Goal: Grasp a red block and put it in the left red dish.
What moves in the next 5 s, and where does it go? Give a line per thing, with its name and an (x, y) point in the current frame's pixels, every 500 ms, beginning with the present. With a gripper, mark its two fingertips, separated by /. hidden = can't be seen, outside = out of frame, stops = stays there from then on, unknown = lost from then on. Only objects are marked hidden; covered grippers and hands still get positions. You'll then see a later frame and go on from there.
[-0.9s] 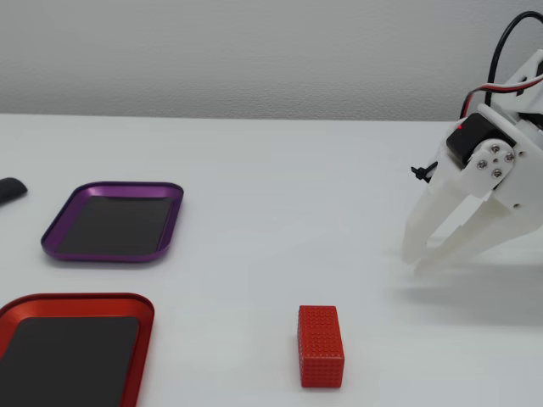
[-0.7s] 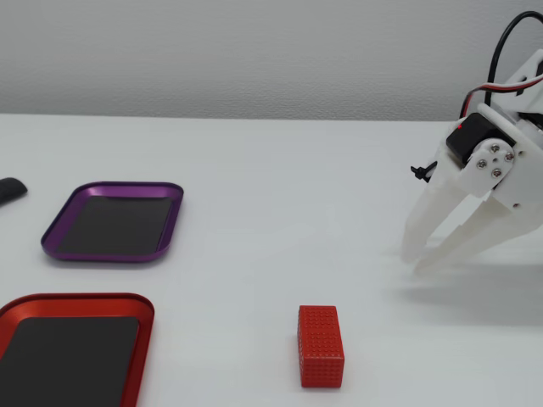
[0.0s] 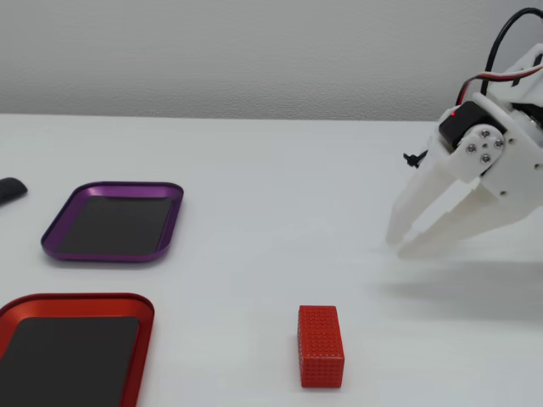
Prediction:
red block: (321, 346) (321, 346) (321, 346) (340, 347) (359, 348) (319, 194) (231, 118) (109, 265) (72, 334) (32, 354) (33, 354)
white robot gripper: (392, 242)/(401, 254) (351, 140)/(374, 160) (303, 256)/(412, 269) (316, 303)/(400, 305) (328, 350)/(388, 342) (281, 190)/(344, 213) (193, 97)/(255, 142) (78, 244)/(133, 270) (70, 272)/(118, 296) (103, 236)/(162, 271) (219, 0)/(308, 98)

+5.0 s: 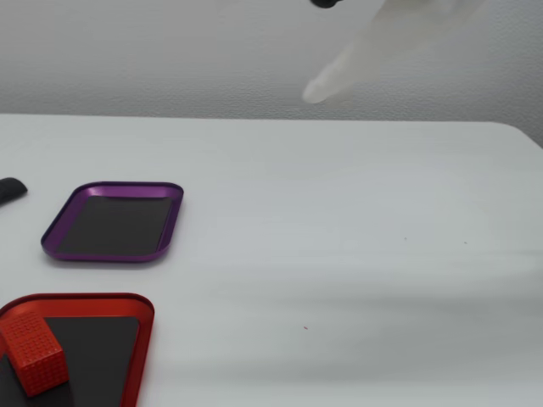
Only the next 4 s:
white robot gripper: (219, 0)/(308, 98) (281, 96)/(355, 179) (336, 183)/(399, 248) (370, 230)/(425, 268) (416, 261)/(426, 271) stops

